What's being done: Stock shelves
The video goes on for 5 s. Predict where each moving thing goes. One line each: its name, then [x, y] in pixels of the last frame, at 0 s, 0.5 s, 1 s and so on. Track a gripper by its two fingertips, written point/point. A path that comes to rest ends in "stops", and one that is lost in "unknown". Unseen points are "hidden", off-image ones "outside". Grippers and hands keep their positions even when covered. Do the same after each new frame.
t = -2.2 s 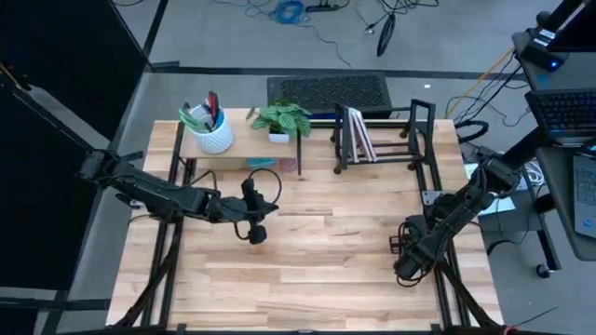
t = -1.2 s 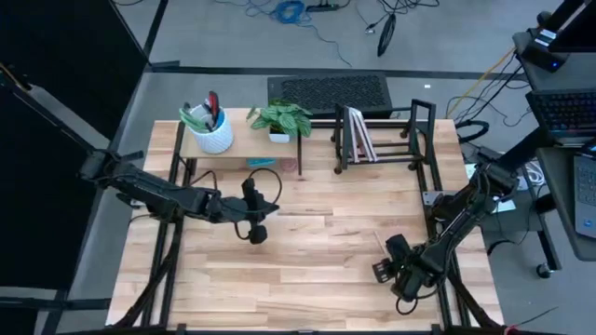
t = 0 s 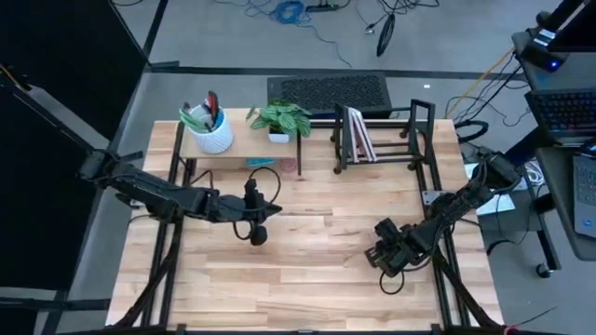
pink pencil: hidden [370, 245] hidden hidden [359, 248] [358, 248] [359, 248] [357, 248] [356, 247] stops
right gripper: [381, 250]/[380, 252] [376, 250]/[375, 252] [372, 250]/[371, 252] [368, 250]/[367, 252] [364, 250]/[363, 252] [363, 249]/[362, 251] [363, 249]/[362, 251] [363, 250]/[362, 252] [362, 251]/[361, 253] [361, 249]/[357, 254] [357, 246]/[355, 252]

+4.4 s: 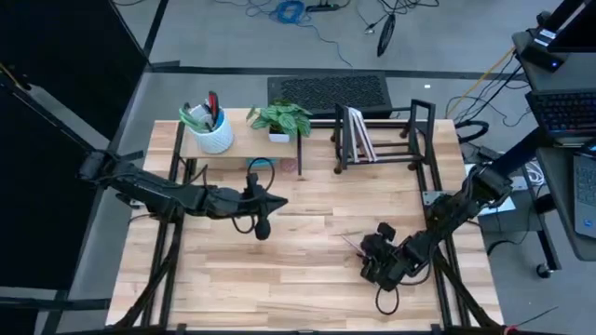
pink pencil: [355, 247] [353, 246] [351, 248] [352, 255] [355, 252] [355, 253] [351, 248] [333, 222] [315, 196] [306, 197] [305, 197]
left gripper: [288, 200]/[288, 202] [288, 200]/[288, 201] [289, 199]/[289, 201] [290, 198]/[290, 200] [290, 198]/[290, 200] [289, 199]/[289, 201] [289, 199]/[289, 201] [290, 196]/[291, 203] [292, 193]/[293, 205] [308, 194]/[311, 207] [317, 193]/[316, 202]
right gripper: [361, 249]/[358, 255] [358, 247]/[355, 252] [354, 245]/[353, 250] [355, 244]/[355, 248] [370, 240]/[367, 249] [365, 244]/[364, 249] [357, 242]/[359, 245] [341, 219]/[341, 222] [324, 196]/[323, 200] [313, 202]/[313, 206] [312, 202]/[312, 206]

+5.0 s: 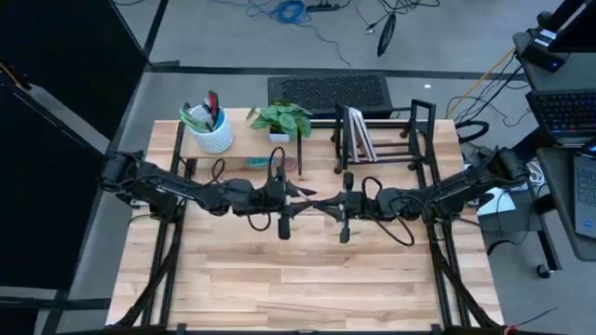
pink pencil: [305, 197] hidden hidden hidden hidden hidden hidden hidden [204, 111] stops
left gripper: [317, 193]/[316, 202] [273, 154]/[273, 160] [229, 115]/[230, 118] [209, 105]/[210, 106] [205, 111]/[206, 113] [203, 113]/[207, 116] [201, 112]/[211, 117] [207, 107]/[221, 117] [238, 133]/[246, 146] [273, 175]/[277, 188] [286, 189]/[289, 201]
right gripper: [312, 202]/[312, 206] [314, 199]/[312, 206] [316, 196]/[313, 207] [313, 200]/[309, 213] [310, 203]/[306, 215] [309, 202]/[305, 215] [309, 203]/[305, 215] [311, 203]/[308, 216] [322, 202]/[318, 215] [331, 212]/[328, 225] [333, 201]/[330, 215]

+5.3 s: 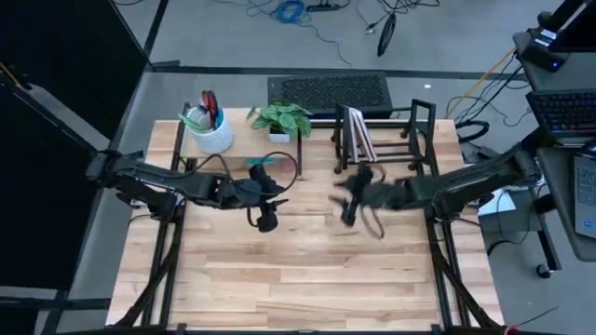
white spiral notebook: [365, 136] [365, 136] [365, 136] [366, 136] [368, 135] [373, 138] [380, 154] [376, 193] [372, 231] [372, 239] [372, 239]
right gripper: [333, 184]/[329, 197] [368, 146]/[359, 155] [370, 138]/[361, 145] [368, 131]/[359, 136] [366, 127]/[360, 130] [372, 132]/[369, 135] [383, 153]/[381, 157] [379, 197]/[377, 203] [374, 241]/[373, 250] [373, 225]/[370, 235] [370, 181]/[363, 192]

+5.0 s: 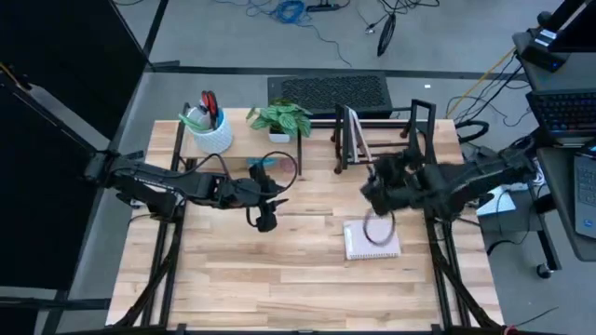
pink spiral notebook: [359, 136] [359, 136] [359, 136] [360, 135] [361, 128] [367, 156] [364, 211] [359, 227] [371, 227] [374, 229] [374, 232]
right gripper: [370, 181]/[363, 192] [365, 141]/[355, 149] [361, 133]/[352, 138] [359, 128]/[354, 131] [360, 124]/[358, 127] [376, 156]/[374, 159] [372, 211]/[372, 214] [363, 233]/[363, 235] [371, 234]/[371, 237] [373, 238]/[373, 241] [374, 243]/[374, 246]

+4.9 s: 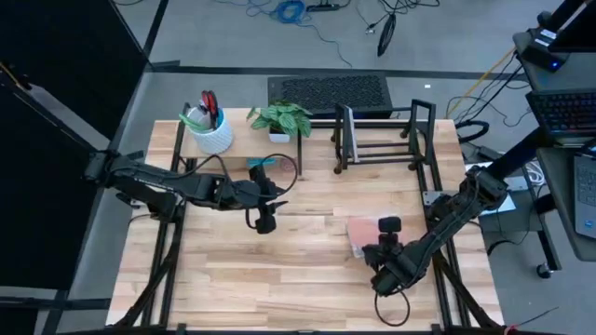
right gripper: [373, 243]/[373, 246] [374, 247]/[374, 250] [374, 248]/[374, 251] [374, 249]/[374, 252] [371, 251]/[371, 257] [371, 250]/[370, 259] [369, 249]/[367, 260] [365, 248]/[363, 259] [358, 211]/[353, 223] [355, 163]/[347, 173] [354, 145]/[344, 154]

